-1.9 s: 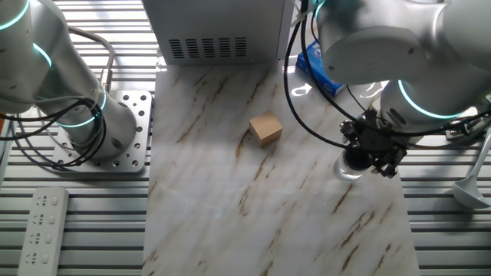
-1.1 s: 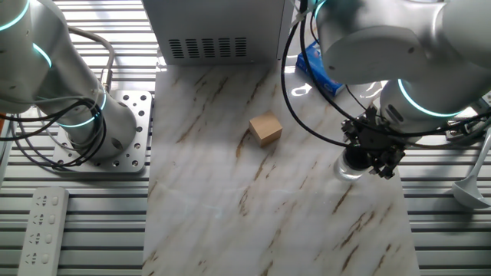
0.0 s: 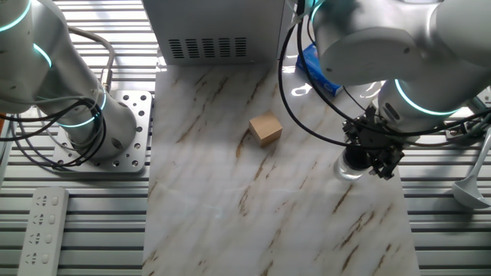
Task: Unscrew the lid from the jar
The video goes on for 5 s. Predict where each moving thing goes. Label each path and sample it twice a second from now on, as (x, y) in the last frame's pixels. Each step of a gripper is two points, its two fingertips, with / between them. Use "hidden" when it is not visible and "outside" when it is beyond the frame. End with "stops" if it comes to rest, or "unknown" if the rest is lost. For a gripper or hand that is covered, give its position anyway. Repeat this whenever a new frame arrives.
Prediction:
gripper: (350, 141)/(372, 170) (349, 141)/(372, 170) (350, 141)/(372, 170) (350, 143)/(370, 168) (351, 145)/(369, 167) (350, 146)/(370, 166) (348, 147)/(371, 165) (347, 148)/(372, 164) stops

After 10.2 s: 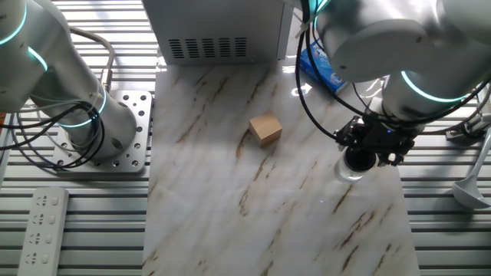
gripper: (344, 147)/(378, 162) (347, 143)/(379, 163) (350, 139)/(377, 165) (352, 138)/(375, 167) (353, 138)/(374, 168) (354, 140)/(375, 169) (353, 140)/(375, 169) (354, 140)/(374, 170) (353, 140)/(373, 170) (355, 144)/(371, 167) (355, 144)/(371, 167)

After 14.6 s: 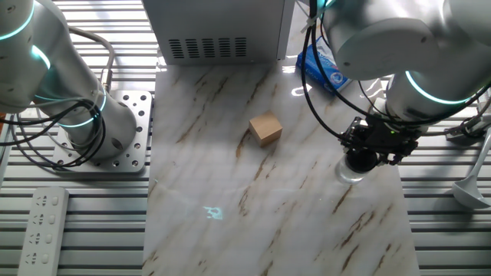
gripper: (349, 150)/(376, 161) (349, 152)/(377, 160) (349, 153)/(377, 159) (348, 153)/(377, 159) (346, 151)/(381, 160) (346, 149)/(382, 159) (347, 145)/(382, 158) (354, 149)/(373, 156) (355, 148)/(372, 155) stops

